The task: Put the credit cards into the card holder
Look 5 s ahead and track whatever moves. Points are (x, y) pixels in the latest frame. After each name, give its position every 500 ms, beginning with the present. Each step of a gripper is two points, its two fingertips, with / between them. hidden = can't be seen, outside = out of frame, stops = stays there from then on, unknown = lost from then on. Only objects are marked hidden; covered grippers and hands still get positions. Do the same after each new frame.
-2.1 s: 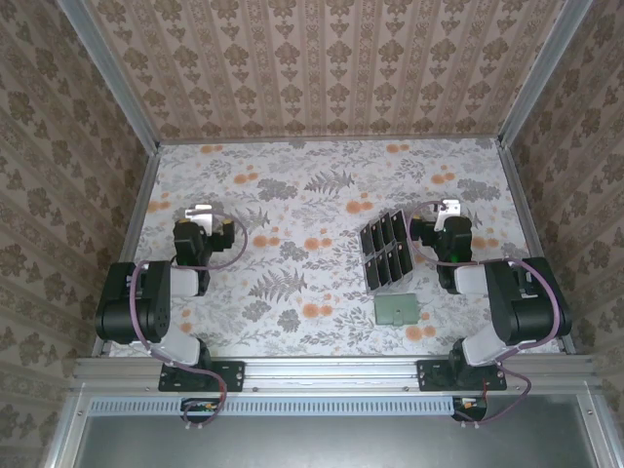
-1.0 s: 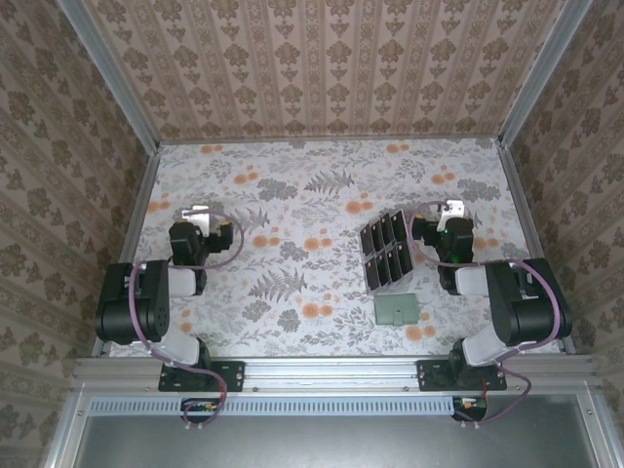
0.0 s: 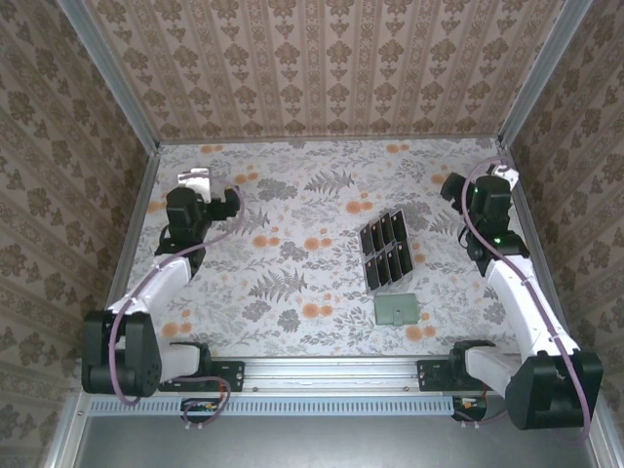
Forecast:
green card holder wallet: (396, 309) (396, 309) (396, 309) (396, 309) (389, 310) (378, 311) (344, 315) (301, 302) (301, 285) (301, 268) (300, 251)
clear stand with black cards: (386, 251) (386, 251) (386, 251) (386, 251) (386, 251) (386, 251) (373, 246) (372, 246) (376, 244) (379, 243) (382, 242)
robot's left gripper: (195, 187)/(231, 187) (220, 207)/(255, 207) (219, 212)/(254, 210) (223, 214)/(257, 213) (227, 216)/(261, 215) (229, 216)/(263, 216) (230, 217)/(264, 217) (223, 218)/(258, 216) (217, 224)/(252, 220) (220, 229)/(254, 224) (221, 229)/(255, 224)
robot's right gripper: (457, 179)/(488, 196) (434, 263)/(452, 274) (402, 304)/(424, 312) (396, 298)/(420, 307) (394, 300)/(413, 307) (399, 309)/(400, 309) (363, 306)/(364, 306) (315, 288)/(315, 288) (304, 240)/(307, 239) (309, 273)/(329, 267) (335, 277)/(355, 273)

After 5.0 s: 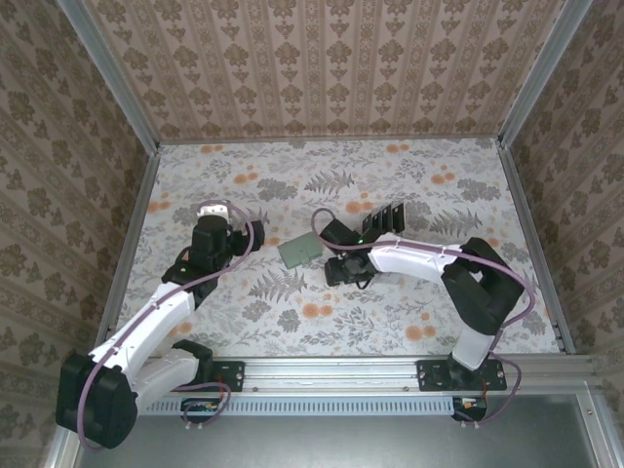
green card holder wallet: (300, 251) (300, 251) (300, 251) (300, 251) (302, 253) (304, 255) (305, 256) (305, 256) (306, 258) (308, 261) (304, 264)
robot's left gripper: (221, 229)/(255, 224) (224, 231)/(258, 226) (266, 222)/(297, 222) (290, 232)/(320, 234) (298, 253)/(328, 255) (280, 246)/(312, 242) (231, 245)/(262, 233) (225, 255)/(255, 243) stops
robot's right gripper: (334, 277)/(354, 274) (351, 266)/(371, 265) (346, 258)/(367, 257) (356, 262)/(389, 263) (361, 261)/(393, 264) (365, 261)/(390, 265) (318, 250)/(342, 253) (305, 245)/(327, 250) (304, 252)/(324, 255) (312, 256)/(316, 256) (307, 256)/(307, 256)

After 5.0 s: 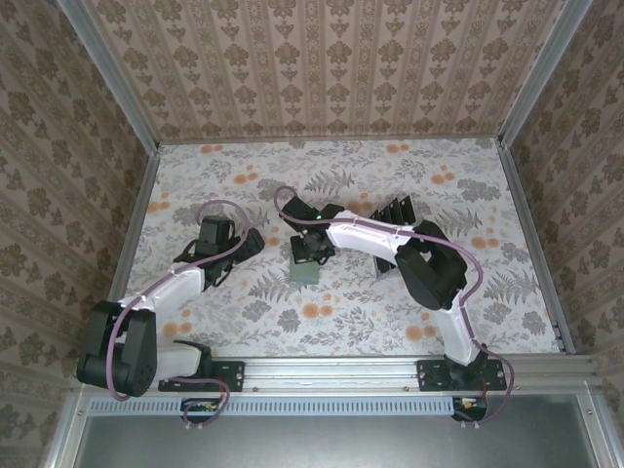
green card holder wallet: (304, 264) (305, 265) (303, 259) (304, 259) (307, 263) (310, 267) (316, 271) (316, 271) (315, 271) (313, 269) (310, 266)
robot's left gripper: (227, 254)/(255, 239) (244, 256)/(269, 242) (265, 252)/(284, 236) (279, 250)/(295, 235) (294, 241)/(294, 241) (294, 246)/(297, 242) (280, 244)/(297, 236) (284, 265)/(306, 267) (282, 266)/(304, 271) (286, 259)/(311, 264) (285, 257)/(311, 261)
robot's right gripper: (307, 256)/(307, 256) (308, 260)/(309, 260) (303, 247)/(303, 246) (303, 248)/(304, 248) (308, 251)/(309, 251) (332, 250)/(333, 250) (336, 262)/(337, 262) (342, 269)/(350, 269) (344, 272)/(348, 272) (340, 267)/(340, 267) (330, 252)/(331, 252)

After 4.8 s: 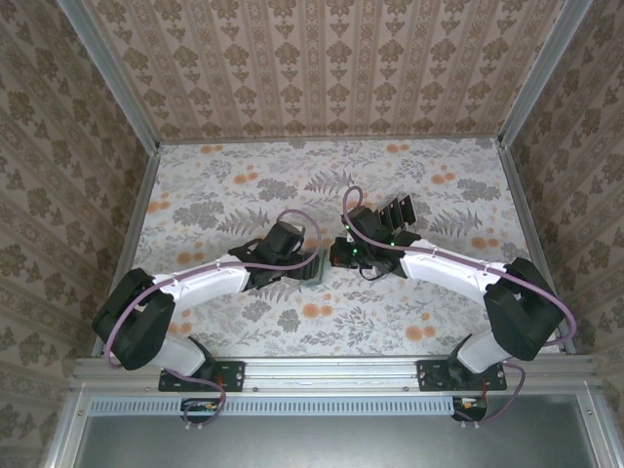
robot's left gripper: (286, 258)/(312, 263) (284, 253)/(310, 256) (281, 248)/(307, 251) (270, 253)/(296, 255) (263, 251)/(290, 251) (267, 250)/(291, 247) (278, 256)/(293, 252) (282, 254)/(287, 252) (286, 246)/(286, 246) (305, 247)/(305, 247) (309, 246)/(309, 246)
robot's right gripper: (332, 255)/(333, 255) (327, 249)/(328, 250) (327, 248)/(328, 249) (343, 273)/(344, 273) (339, 260)/(339, 260) stops

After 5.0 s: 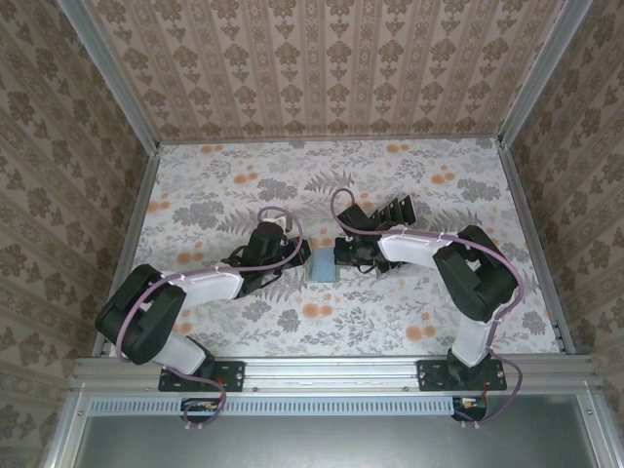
robot's left gripper: (309, 246)/(309, 246) (296, 251)/(296, 251) (289, 254)/(289, 254) (287, 257)/(287, 257) (287, 257)/(287, 257) (287, 259)/(287, 259) (287, 259)/(287, 259) (276, 260)/(287, 256) (250, 253)/(271, 244) (249, 258)/(271, 250) (269, 262)/(292, 259)
robot's right gripper: (340, 257)/(343, 257) (336, 243)/(348, 245) (321, 252)/(334, 253) (320, 256)/(335, 258) (321, 260)/(338, 262) (318, 261)/(335, 262) (309, 260)/(325, 262) (299, 255)/(314, 258) (282, 254)/(297, 256) (295, 247)/(312, 250) (315, 251)/(332, 252)

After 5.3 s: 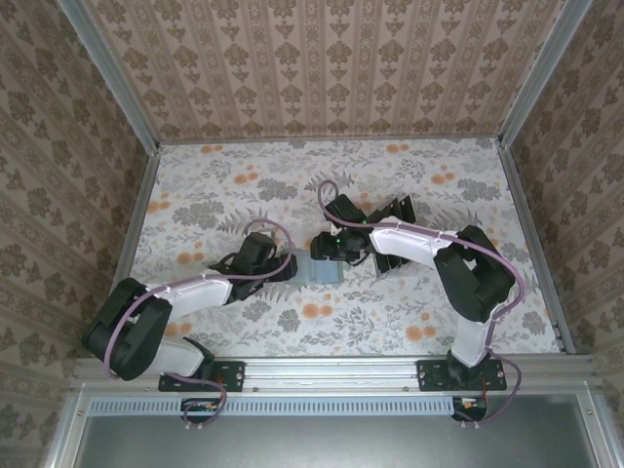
robot's left gripper: (267, 264)/(291, 262) (266, 266)/(290, 264) (266, 265)/(291, 263) (264, 265)/(289, 263) (270, 273)/(295, 275) (279, 274)/(304, 279) (278, 273)/(304, 278) (278, 272)/(303, 277) (278, 272)/(303, 277) (278, 267)/(304, 272) (261, 261)/(289, 262)
robot's right gripper: (315, 254)/(332, 255) (316, 262)/(332, 263) (304, 260)/(320, 263) (299, 261)/(314, 264) (297, 260)/(312, 264) (297, 260)/(312, 265) (297, 260)/(312, 264) (299, 251)/(315, 256) (304, 256)/(321, 262) (294, 253)/(311, 258) (270, 260)/(288, 264)

